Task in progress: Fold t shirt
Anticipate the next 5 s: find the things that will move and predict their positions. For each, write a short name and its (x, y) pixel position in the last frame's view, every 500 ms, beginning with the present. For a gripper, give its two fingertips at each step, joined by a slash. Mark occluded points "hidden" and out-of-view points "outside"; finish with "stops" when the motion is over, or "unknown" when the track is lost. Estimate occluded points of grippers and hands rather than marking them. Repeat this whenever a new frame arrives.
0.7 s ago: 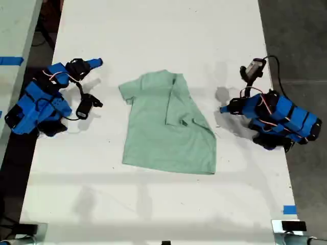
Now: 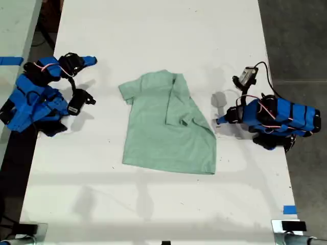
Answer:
robot's left gripper: (95, 58)/(95, 58) (117, 67)/(128, 66) (125, 82)/(134, 81) (128, 80)/(139, 78) (127, 89)/(130, 89) (138, 78)/(138, 78) (165, 102)/(166, 103) (151, 72)/(154, 72) (113, 73)/(113, 73) (110, 71)/(110, 71) (110, 71)/(110, 71)

